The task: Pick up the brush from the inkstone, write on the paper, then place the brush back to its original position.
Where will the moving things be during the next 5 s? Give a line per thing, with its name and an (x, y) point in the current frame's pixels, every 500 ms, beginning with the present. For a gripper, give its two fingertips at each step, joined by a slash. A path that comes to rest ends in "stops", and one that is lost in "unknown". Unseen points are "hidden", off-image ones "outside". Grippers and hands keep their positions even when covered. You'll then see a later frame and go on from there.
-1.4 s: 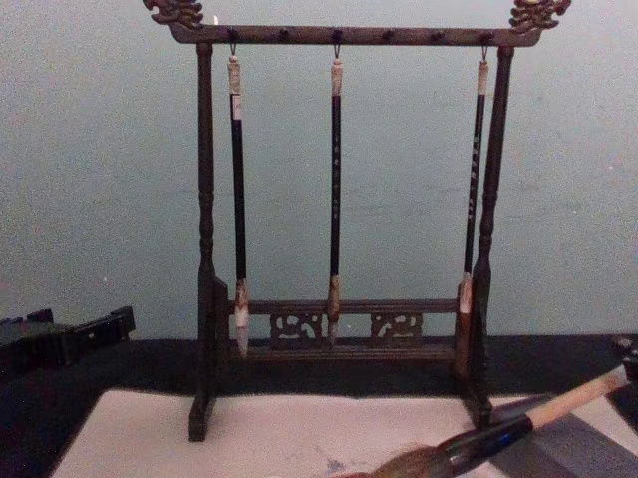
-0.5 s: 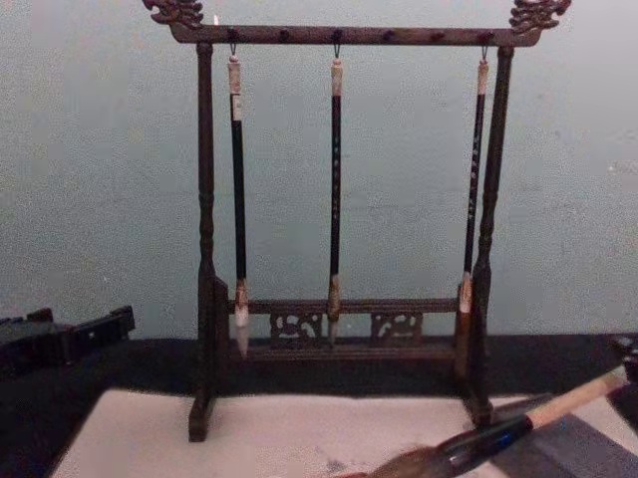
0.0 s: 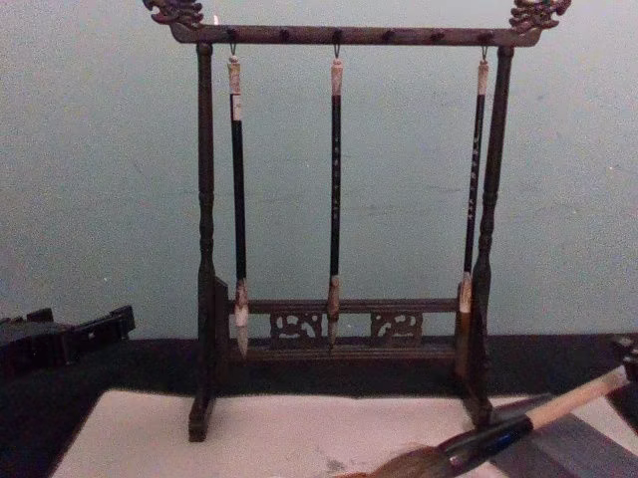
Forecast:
robot's right gripper: (621, 339)/outside (625, 341)/outside (625, 345)/outside (616, 366)/outside (619, 377)/outside (607, 361)/outside (591, 361)/(635, 407) (581, 350)/(621, 399) (575, 349)/(613, 401) (577, 352)/(611, 409) (580, 344)/(608, 404)

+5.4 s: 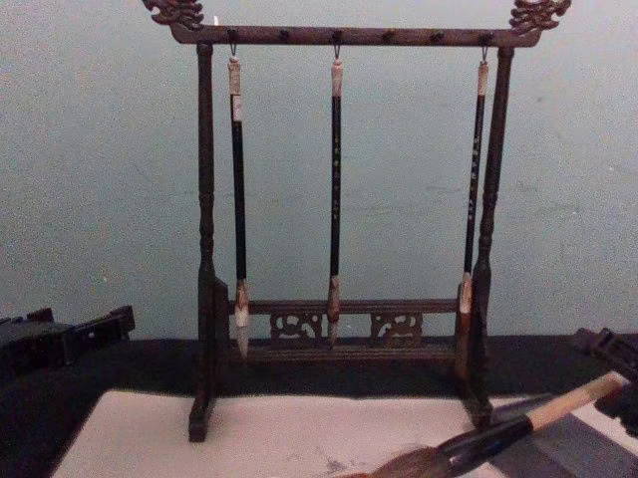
large calligraphy brush with wooden handle: (495, 437) (495, 437) (495, 437) (496, 438) (497, 438) (490, 424) (473, 401) (465, 387) (464, 378) (473, 369) (476, 359)
robot's right gripper: (581, 338)/(609, 397) (582, 338)/(609, 398) (584, 347)/(604, 389) (594, 363)/(600, 377) (594, 364)/(600, 376) (581, 350)/(587, 361) (520, 325)/(528, 334) (479, 324)/(490, 329) (486, 313)/(498, 318) (496, 308)/(508, 313) (499, 285)/(509, 290)

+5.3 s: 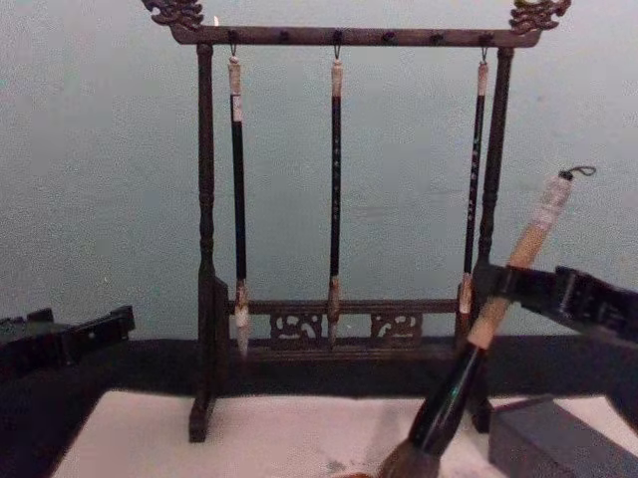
large calligraphy brush with wooden handle: (475, 349) (449, 340) (416, 338) (390, 336) (386, 379) (402, 397) (430, 390) (438, 377) (432, 364) (419, 356) (396, 379)
robot's right gripper: (485, 272)/(495, 278) (456, 264)/(467, 270) (420, 260)/(431, 266) (392, 245)/(403, 251) (377, 307)/(390, 310) (383, 354)/(396, 355) (416, 344)/(429, 345) (452, 337)/(465, 339) (439, 310)/(450, 314) (402, 298)/(414, 303) (372, 335)/(384, 339)

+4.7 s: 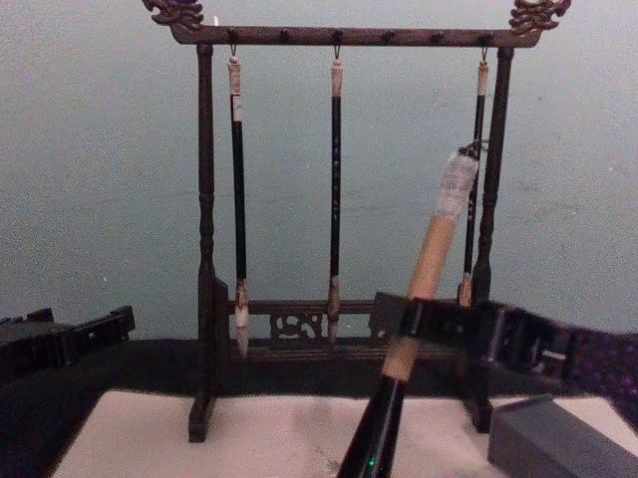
large calligraphy brush with wooden handle: (402, 360) (393, 392) (412, 400) (458, 395) (506, 390) (492, 349) (464, 333) (450, 326) (456, 330) (461, 336) (468, 355)
robot's right gripper: (383, 304)/(395, 309) (375, 347)/(387, 351) (394, 354)/(406, 358) (437, 347)/(448, 351) (490, 341)/(501, 345) (478, 294)/(488, 300) (444, 260)/(454, 267) (449, 264)/(460, 272) (462, 267)/(472, 276) (466, 269)/(476, 278) (479, 291)/(488, 300)

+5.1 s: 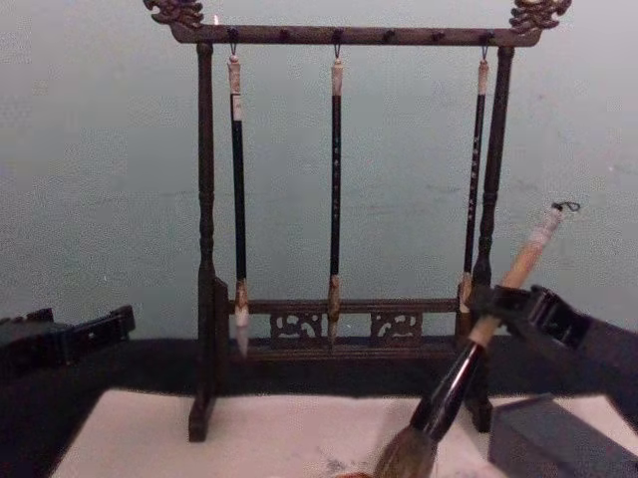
large calligraphy brush with wooden handle: (472, 357) (481, 370) (490, 381) (496, 388) (502, 395) (506, 401) (504, 405) (505, 416) (506, 429) (506, 435) (506, 436)
robot's right gripper: (482, 294)/(491, 303) (493, 310)/(503, 320) (504, 326)/(513, 335) (509, 336)/(518, 346) (514, 347)/(524, 357) (522, 357)/(532, 367) (519, 354)/(533, 369) (505, 340)/(542, 378) (532, 350)/(583, 403) (550, 364)/(612, 416) (568, 375)/outside

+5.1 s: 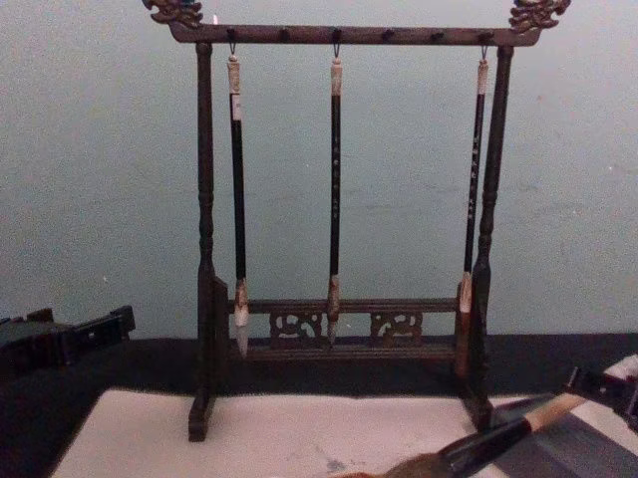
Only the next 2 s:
robot's right gripper: (567, 374)/outside (545, 362)/(633, 371) (514, 348)/(605, 325) (516, 340)/(608, 311) (516, 341)/(608, 313)

